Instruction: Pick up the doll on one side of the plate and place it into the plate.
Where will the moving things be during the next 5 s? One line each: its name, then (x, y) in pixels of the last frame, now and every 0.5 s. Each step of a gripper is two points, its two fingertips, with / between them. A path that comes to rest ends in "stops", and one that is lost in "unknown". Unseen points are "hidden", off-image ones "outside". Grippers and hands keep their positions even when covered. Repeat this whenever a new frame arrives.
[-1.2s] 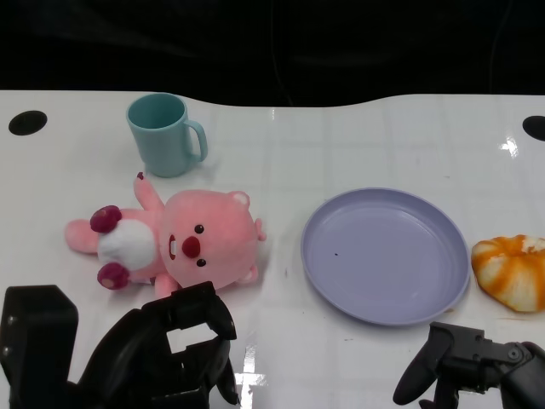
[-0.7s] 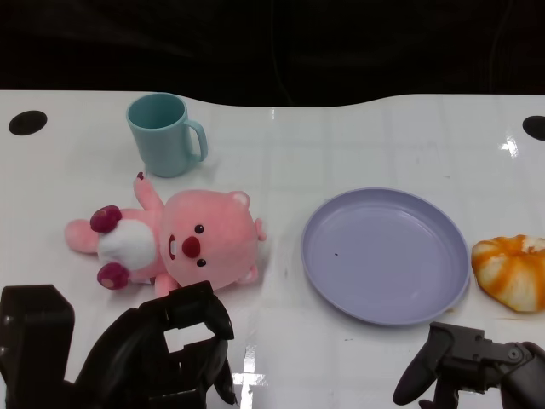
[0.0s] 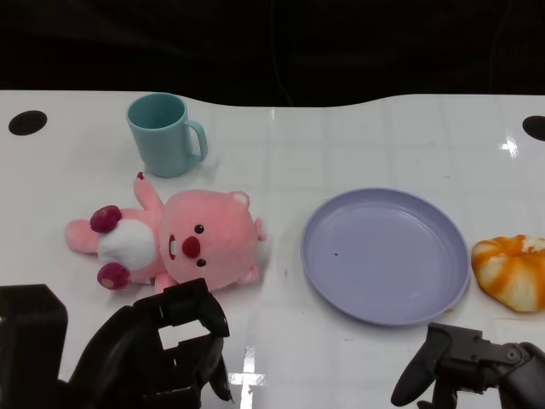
pink plush doll: (175, 240) (175, 240) (175, 240) (175, 240) (175, 240) (174, 239) (174, 234) (173, 230) (175, 232) (193, 231) (224, 219)
left gripper: (229, 400)/(227, 336) (228, 359)/(229, 293) (222, 307)/(222, 232) (188, 277)/(190, 175) (152, 269)/(163, 159) (141, 271)/(154, 183) (145, 269)/(155, 203) (147, 266)/(156, 214) (149, 266)/(159, 218) (166, 264)/(176, 211) (197, 252)/(207, 191)
right gripper: (418, 406)/(393, 404) (411, 403)/(388, 403) (408, 400)/(385, 400) (411, 400)/(387, 400) (414, 401)/(390, 400) (413, 404)/(390, 403) (411, 407)/(388, 406) stops

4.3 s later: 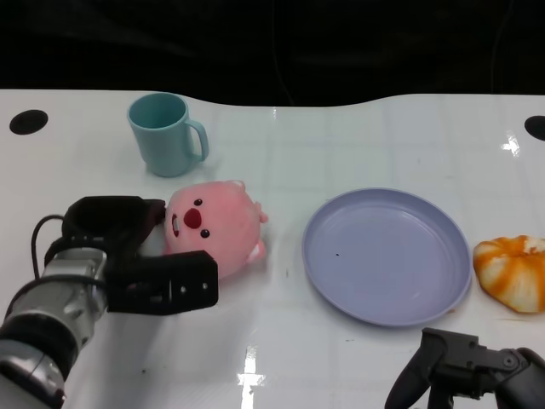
pink plush doll: (178, 237) (209, 225) (241, 213) (325, 195) (379, 207) (394, 225) (388, 231) (383, 238) (378, 244) stops
left gripper: (152, 269)/(162, 220) (183, 257)/(193, 200) (214, 245)/(224, 181) (295, 229)/(305, 164) (345, 237)/(354, 175) (362, 248)/(367, 175) (352, 246)/(356, 163) (341, 244)/(346, 150) (322, 241)/(329, 151) (276, 250)/(286, 204) (249, 327)/(244, 263)
right gripper: (411, 407)/(386, 407) (409, 407)/(384, 407) (406, 406)/(382, 406) (398, 407)/(373, 407) (397, 407)/(371, 407) (397, 407)/(372, 407) (401, 407)/(376, 407) (404, 407)/(380, 407) stops

